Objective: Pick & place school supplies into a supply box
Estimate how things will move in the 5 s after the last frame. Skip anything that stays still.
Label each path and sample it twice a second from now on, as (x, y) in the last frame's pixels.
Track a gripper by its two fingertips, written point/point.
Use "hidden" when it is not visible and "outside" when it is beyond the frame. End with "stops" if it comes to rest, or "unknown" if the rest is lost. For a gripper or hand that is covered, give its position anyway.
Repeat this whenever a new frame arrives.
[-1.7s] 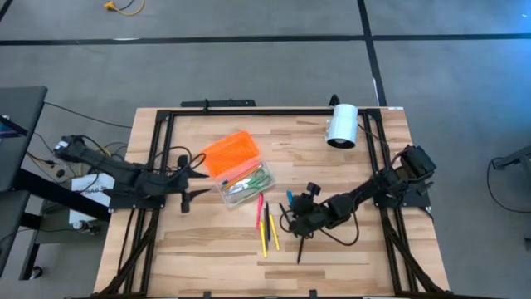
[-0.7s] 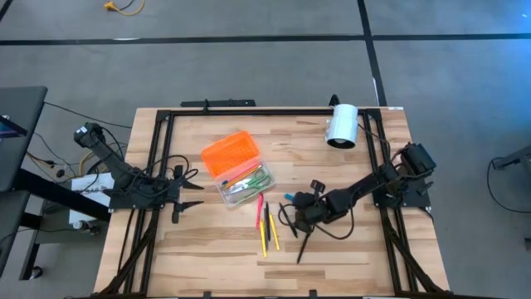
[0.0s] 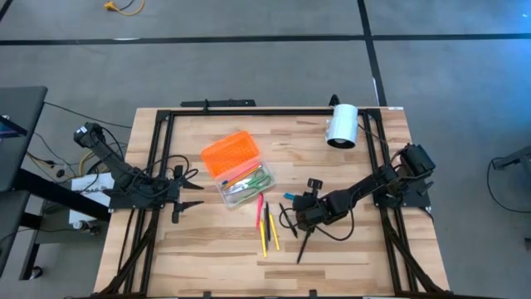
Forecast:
blue marker: (299, 202) (299, 202) (300, 202) (300, 202) (300, 202) (300, 202) (295, 201) (279, 194) (262, 182) (254, 179) (250, 177)
robot's right gripper: (299, 201)/(300, 199) (299, 201)/(299, 199) (299, 202)/(299, 200) (299, 203)/(299, 201) (299, 203)/(299, 201) (298, 203)/(299, 201) (295, 203)/(295, 201) (281, 196)/(281, 194) (259, 181)/(259, 179) (251, 174)/(251, 172) (248, 178)/(248, 175)

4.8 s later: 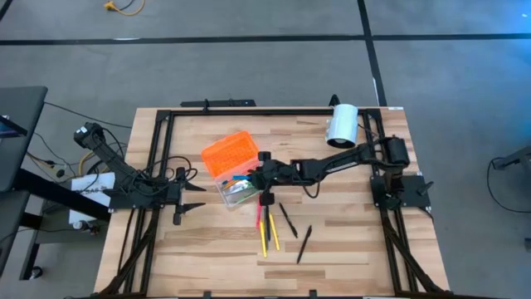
yellow pen: (263, 238) (263, 238) (263, 238) (263, 238) (263, 238) (263, 238) (263, 238) (263, 238) (259, 240) (246, 245) (242, 245)
robot's left gripper: (206, 191)/(206, 203) (206, 191)/(206, 203) (206, 191)/(206, 203) (208, 195)/(207, 208) (217, 209)/(215, 222) (247, 220)/(246, 232) (264, 225)/(261, 236) (268, 236)/(264, 247) (264, 238)/(259, 249) (244, 244)/(240, 255) (239, 240)/(237, 247)
robot's right gripper: (248, 179)/(248, 176) (248, 175)/(248, 172) (249, 179)/(249, 170) (269, 194)/(269, 186) (287, 202)/(288, 196) (297, 203)/(299, 197) (309, 208)/(311, 202) stops

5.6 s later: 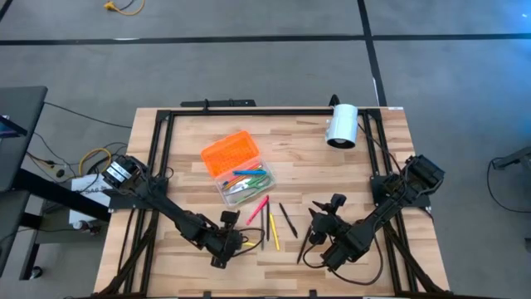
yellow pen: (238, 241) (238, 241) (238, 241) (238, 240) (237, 239) (237, 236) (237, 233) (237, 229) (237, 215) (246, 191) (247, 185)
robot's left gripper: (236, 238)/(236, 240) (236, 237)/(236, 239) (236, 235)/(234, 241) (231, 236)/(229, 244) (229, 238)/(228, 243) (230, 235)/(229, 238) (231, 230)/(230, 233) (233, 227)/(233, 230) (238, 216)/(238, 218) (242, 188)/(242, 191) (239, 181)/(240, 184)

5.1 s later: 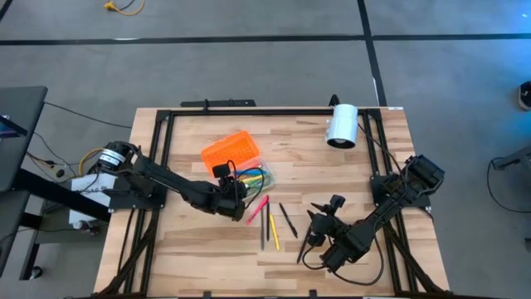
black pen: (288, 220) (288, 220) (288, 220) (288, 220) (289, 218) (290, 215) (291, 212) (291, 208) (291, 202) (289, 201) (277, 195)
robot's left gripper: (239, 180)/(240, 184) (239, 184)/(241, 192) (229, 211)/(230, 219) (219, 220)/(221, 228) (218, 219)/(220, 228) (218, 219)/(220, 228) (216, 222)/(218, 231) stops
robot's right gripper: (308, 210)/(311, 204) (302, 213)/(305, 207) (286, 221)/(289, 214) (286, 218)/(289, 212) (286, 221)/(289, 215) (292, 217)/(294, 213) (294, 212)/(294, 211) (291, 206)/(291, 205) (291, 202)/(291, 201) (289, 202)/(289, 202) (275, 199)/(275, 198)

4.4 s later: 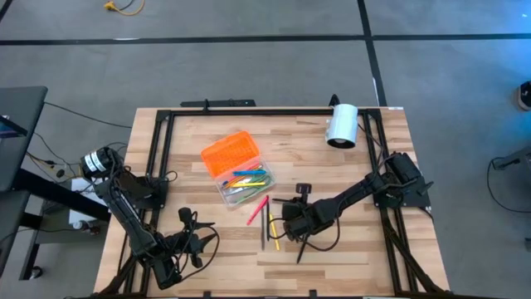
black pen: (291, 202) (279, 196) (268, 191) (258, 186) (252, 182) (246, 178) stops
robot's left gripper: (215, 224)/(217, 233) (215, 224)/(217, 233) (213, 227)/(215, 236) (212, 229)/(214, 238) (212, 228)/(214, 238) (212, 228)/(214, 237) (212, 228)/(214, 237) (212, 227)/(214, 236) (213, 226)/(215, 236) (217, 221)/(220, 230) (243, 224)/(244, 233)
robot's right gripper: (291, 202)/(291, 201) (278, 201)/(278, 201) (261, 187)/(261, 186) (253, 181)/(253, 180) (247, 181)/(247, 180) (247, 179)/(247, 178) (245, 181)/(245, 180) (246, 182)/(246, 178) (248, 189)/(248, 182) (265, 201)/(265, 194) (279, 206)/(281, 200)

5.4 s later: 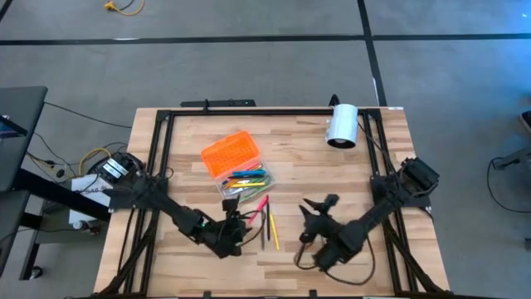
pink highlighter: (257, 210) (257, 210) (259, 211) (261, 213) (262, 213) (261, 213) (263, 212) (261, 207) (257, 200) (252, 193) (246, 184)
robot's left gripper: (251, 219)/(252, 227) (257, 208)/(258, 216) (258, 209)/(259, 217) (256, 212)/(257, 217) (255, 213)/(255, 215) (255, 212)/(255, 213) (259, 212)/(259, 213) (259, 212)/(260, 213) (260, 211)/(260, 212) (248, 194)/(248, 195) (239, 187)/(240, 188)
robot's right gripper: (300, 205)/(303, 199) (312, 218)/(316, 212) stops

